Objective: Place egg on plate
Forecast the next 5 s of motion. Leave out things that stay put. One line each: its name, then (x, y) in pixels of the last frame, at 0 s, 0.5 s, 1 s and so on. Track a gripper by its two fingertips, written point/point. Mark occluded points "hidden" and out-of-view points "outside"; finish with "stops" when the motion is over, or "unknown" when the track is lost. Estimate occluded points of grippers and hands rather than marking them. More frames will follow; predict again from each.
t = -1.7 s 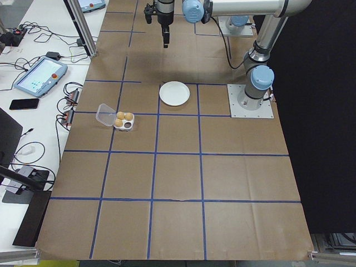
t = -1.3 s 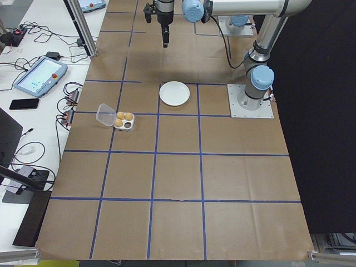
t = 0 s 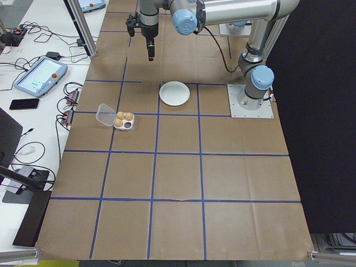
robot's left gripper: (151, 61)/(149, 48) (140, 75)/(138, 62) (131, 93)/(132, 79) (124, 110)/(127, 96) (128, 119)/(130, 105) (130, 124)/(132, 111) (130, 125)/(132, 113) (130, 124)/(132, 114) (130, 123)/(132, 115) (130, 121)/(131, 116) (131, 118)/(131, 118)

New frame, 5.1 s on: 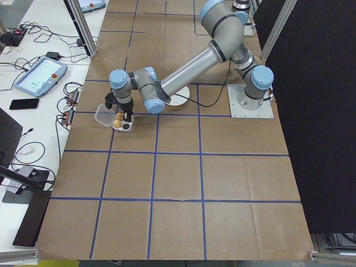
brown egg: (127, 116) (134, 104) (141, 92) (149, 85) (160, 85) (166, 86) (165, 87) (164, 89) stops
robot's left gripper: (131, 118)/(131, 118) (131, 113)/(131, 113) (139, 98)/(139, 98) (153, 81)/(153, 81) (166, 82)/(166, 82) (170, 88)/(169, 78) (168, 84)/(166, 73) (155, 77)/(154, 65) (139, 92)/(141, 79) (124, 106)/(133, 95) (111, 112)/(125, 102)

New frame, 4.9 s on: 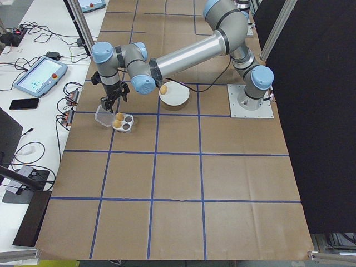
robot's left gripper: (112, 112)/(125, 101) (111, 116)/(126, 108) (111, 121)/(125, 113) (108, 125)/(123, 116) (109, 126)/(124, 118) (110, 127)/(125, 119) (110, 128)/(125, 121) (111, 129)/(126, 122) (112, 128)/(124, 122) (113, 127)/(123, 122) (115, 126)/(122, 123)

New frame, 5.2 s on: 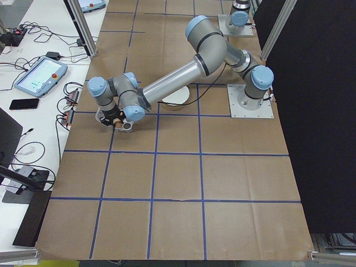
brown egg: (118, 123) (118, 123) (128, 115) (139, 105) (151, 95) (156, 95) (161, 96) (166, 96) stops
robot's left gripper: (115, 126)/(122, 123) (116, 126)/(121, 123) (116, 123)/(120, 121) (122, 112)/(125, 110) (149, 98)/(152, 96) (170, 92)/(173, 89) (170, 98)/(179, 89) (166, 96)/(177, 87) (153, 90)/(164, 82) (140, 93)/(149, 83) (131, 105)/(135, 92)

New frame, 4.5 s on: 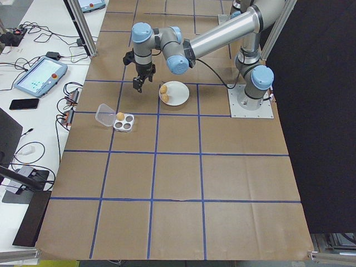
brown egg: (120, 116) (120, 116) (120, 116) (120, 116) (120, 116) (120, 116) (121, 116) (121, 115) (121, 112) (121, 109) (137, 97)
robot's left gripper: (140, 93)/(149, 83) (131, 105)/(135, 92) (118, 115)/(121, 103) (118, 123)/(120, 111) (118, 123)/(121, 111) (119, 122)/(121, 112) (120, 121)/(121, 114) (120, 119)/(121, 115) (121, 116)/(121, 116) (121, 113)/(121, 113) (133, 97)/(133, 97)

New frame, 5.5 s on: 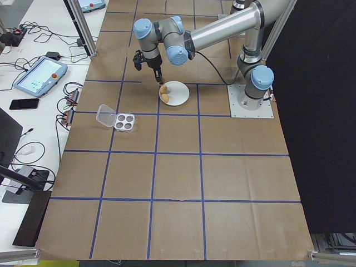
brown egg: (161, 81) (168, 86) (170, 88) (169, 90) stops
robot's left gripper: (161, 81)/(161, 81) (171, 85)/(171, 85) (169, 92)/(169, 91) (170, 93)/(168, 83) (168, 86)/(166, 75) (172, 71)/(170, 60) (172, 51)/(169, 39) (175, 45)/(172, 34) (174, 46)/(172, 36) (169, 46)/(167, 36) (165, 46)/(164, 35)

